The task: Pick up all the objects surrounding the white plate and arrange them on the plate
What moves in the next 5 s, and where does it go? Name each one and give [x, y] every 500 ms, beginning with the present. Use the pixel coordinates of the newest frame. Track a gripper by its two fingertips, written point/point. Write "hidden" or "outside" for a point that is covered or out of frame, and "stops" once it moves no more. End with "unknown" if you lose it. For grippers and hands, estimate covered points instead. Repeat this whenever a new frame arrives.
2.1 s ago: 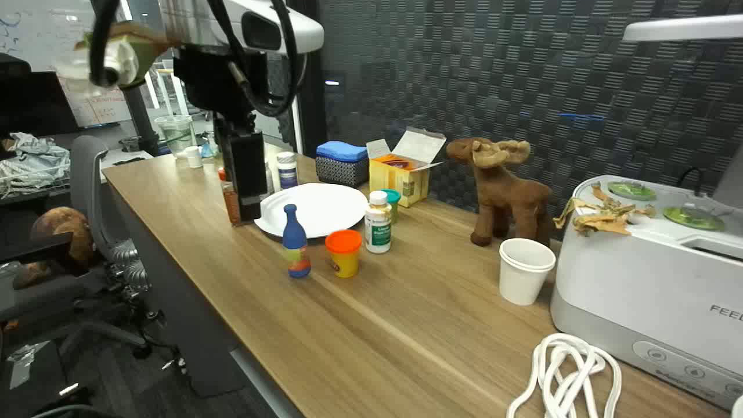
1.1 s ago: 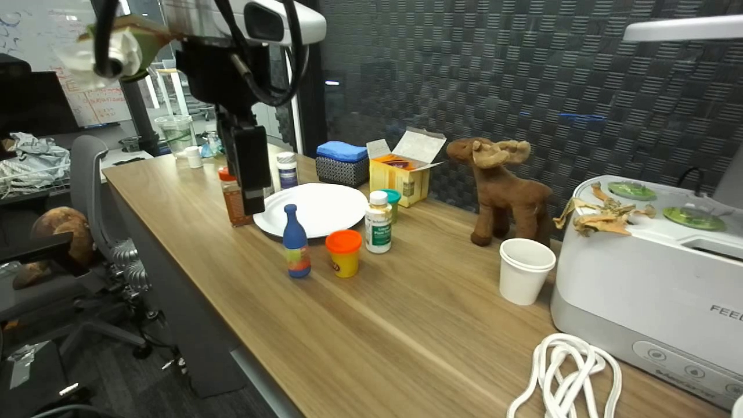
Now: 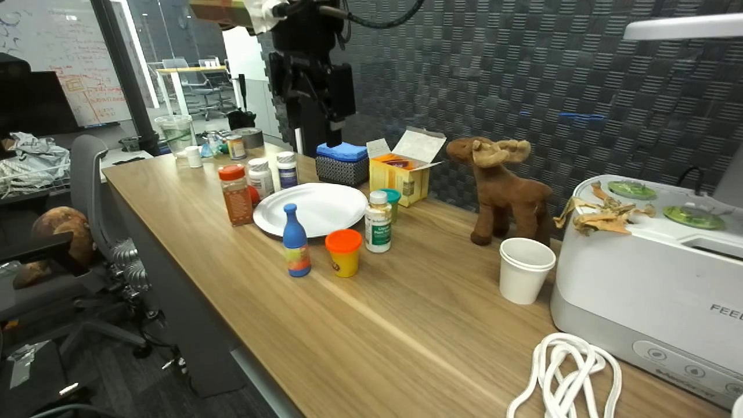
green play dough tub with teal lid: [388, 206] [388, 206] [388, 206] [388, 206] [388, 206] [389, 206] [388, 200] [371, 180] [354, 168] [336, 177] [318, 185]
gripper: [334, 146]/[298, 130] [334, 145]/[298, 130] [354, 146]/[316, 132] [390, 156]/[350, 144] [404, 188]/[364, 178] [412, 200]/[372, 192] [411, 205]/[387, 202] [418, 179]/[394, 178] [361, 168]/[339, 167] [331, 187]/[311, 185] [327, 185]/[308, 183]

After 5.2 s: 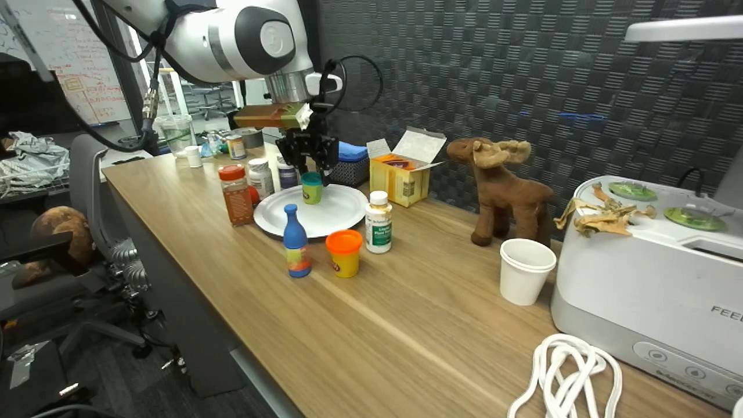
pill bottle with green label: [378, 223] [378, 223] [378, 223] [378, 223] [378, 223] [378, 223] [378, 223] [376, 215] [371, 204] [352, 179] [340, 184]
gripper: [326, 185]/[308, 183] [331, 184]/[298, 181] [353, 156]/[320, 153] [400, 158]/[365, 152] [415, 185]/[381, 168] [403, 198]/[372, 180] [397, 213]/[368, 194] [387, 209]/[374, 200] [379, 187]/[369, 182] [357, 162]/[347, 160] [344, 168]/[335, 165]

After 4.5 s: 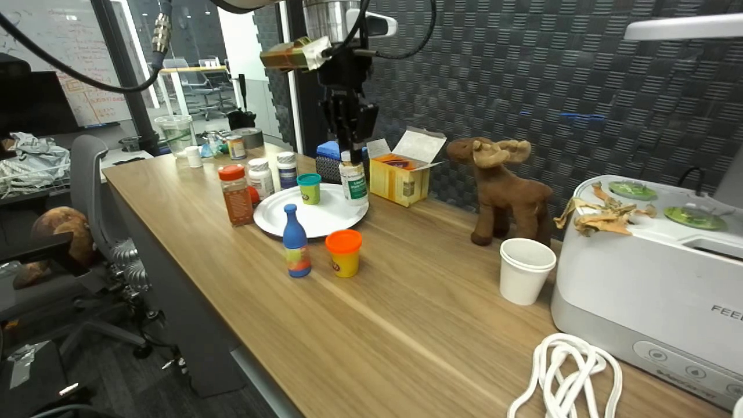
pill bottle with green label: [353, 179] [341, 184] [336, 186] stops
gripper: [358, 163]/[348, 161] [345, 167]/[336, 164] [338, 174]/[329, 171] [339, 173]/[327, 168] [350, 167]/[322, 158] [389, 145]/[360, 137] [403, 198]/[379, 181] [383, 238]/[366, 212] [363, 255]/[353, 226] [349, 264]/[342, 234] [342, 258]/[338, 240]

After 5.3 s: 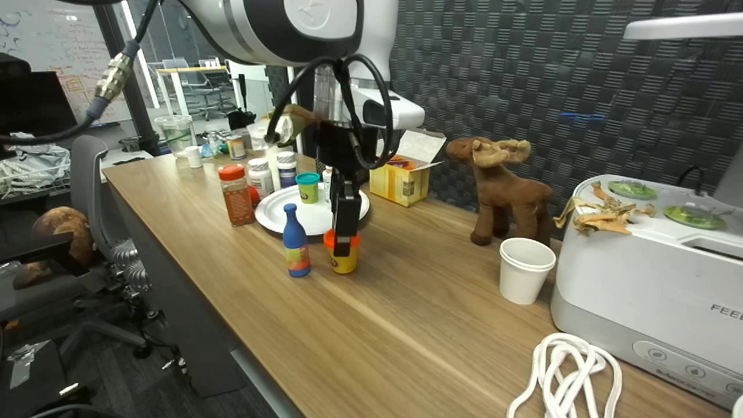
yellow play dough tub with orange lid: [342, 250] [360, 209] [340, 183] [339, 196] [338, 202] stops
gripper: [341, 256]/[339, 239] [362, 209]/[355, 196] [345, 186]/[335, 177] [343, 203]/[330, 195] [346, 204]/[331, 197] [353, 194]/[324, 182] [354, 160]/[322, 150] [312, 132]/[281, 125] [284, 150]/[253, 145] [292, 158]/[261, 155] [304, 154]/[272, 152]

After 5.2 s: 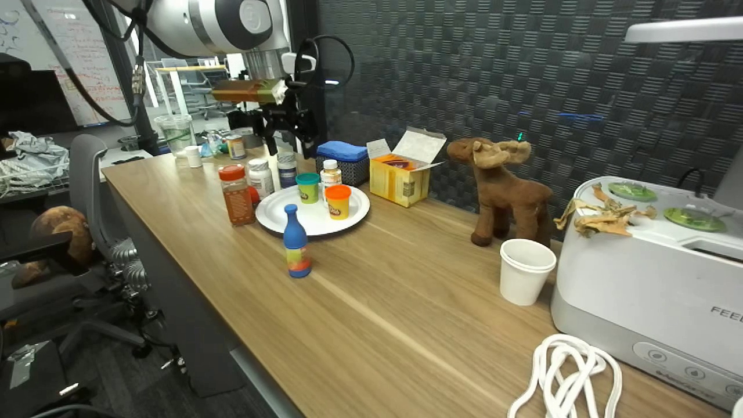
white pill bottle with blue label: [288, 171] [288, 171] [291, 170] [299, 160] [326, 132] [344, 119] [338, 145] [331, 167] [322, 183] [314, 199] [315, 205]
gripper: [308, 157]/[276, 155] [311, 159]/[279, 155] [301, 161]/[285, 159] [307, 154]/[291, 152] [337, 119]/[321, 117] [361, 93]/[345, 93] [354, 122]/[339, 123] [333, 152]/[319, 151] [320, 176]/[307, 172] [321, 188]/[308, 183] [323, 197]/[309, 191]

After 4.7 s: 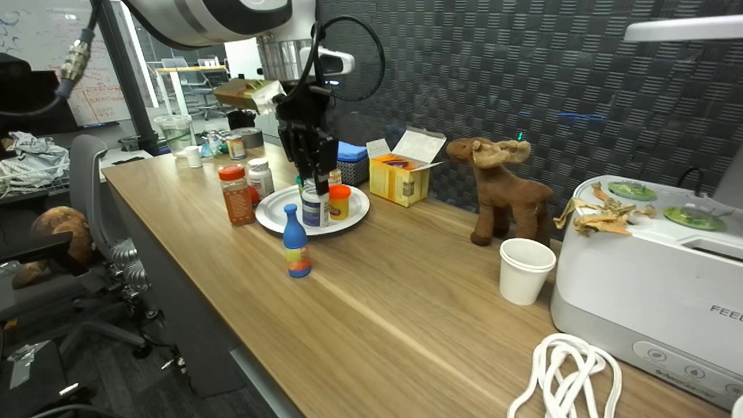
gripper: [323, 193]/[309, 188] [325, 197]/[306, 189] [333, 181]/[303, 171] [326, 132]/[297, 126] [281, 131]/[253, 127] [263, 156]/[235, 148] [265, 152]/[236, 145] [275, 160]/[245, 152] [281, 169]/[250, 161] [281, 170]/[248, 163] [271, 176]/[251, 172]

